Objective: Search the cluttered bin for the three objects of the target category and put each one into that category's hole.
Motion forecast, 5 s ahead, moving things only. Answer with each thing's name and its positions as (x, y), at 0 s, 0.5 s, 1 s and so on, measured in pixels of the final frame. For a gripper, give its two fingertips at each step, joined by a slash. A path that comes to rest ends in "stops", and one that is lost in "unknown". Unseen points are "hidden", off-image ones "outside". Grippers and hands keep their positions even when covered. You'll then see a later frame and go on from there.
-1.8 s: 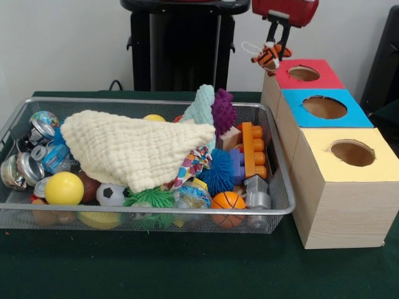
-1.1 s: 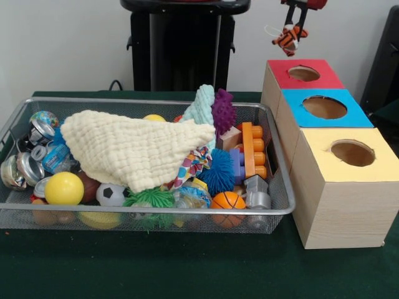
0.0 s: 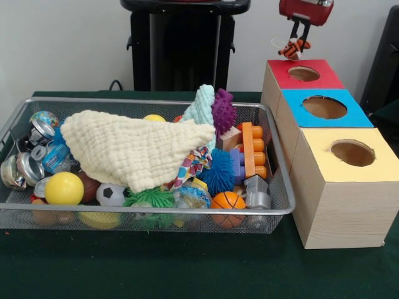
orange clownfish plush toy: (294, 49) (299, 50) (298, 51) (297, 48) (299, 41) (304, 41) (309, 49) (303, 60) (294, 73) (299, 71) (302, 69)
gripper: (292, 52)/(292, 52) (297, 54)/(297, 54) (296, 56)/(296, 56) (296, 53)/(296, 53) (297, 40)/(297, 40) (301, 43)/(301, 43) (309, 50)/(309, 50) (299, 64)/(299, 64) (288, 80)/(288, 80) (296, 75)/(296, 75) (303, 69)/(303, 69)

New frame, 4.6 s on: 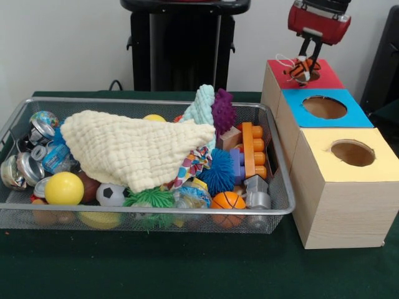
gripper: (300, 72)/(300, 72) (301, 70)/(301, 70) (295, 78)/(295, 78) (297, 78)/(297, 78) (299, 78)/(299, 78) (301, 79)/(301, 79) (299, 81)/(299, 81) (307, 87)/(294, 82) (306, 84)/(293, 78) (297, 79)/(297, 79) (295, 74)/(295, 74)

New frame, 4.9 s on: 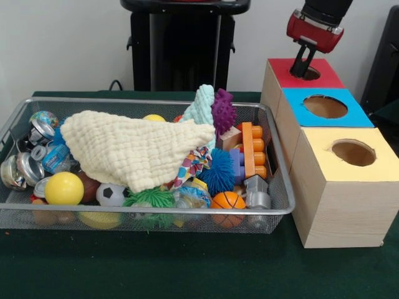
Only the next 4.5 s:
gripper: (294, 75)/(294, 75) (293, 64)/(293, 64) (284, 63)/(284, 63) (253, 70)/(253, 70) (226, 80)/(226, 80) (209, 90)/(209, 90) (189, 105)/(189, 105) (172, 121)/(172, 121) (170, 114)/(170, 114) (161, 104)/(161, 104)

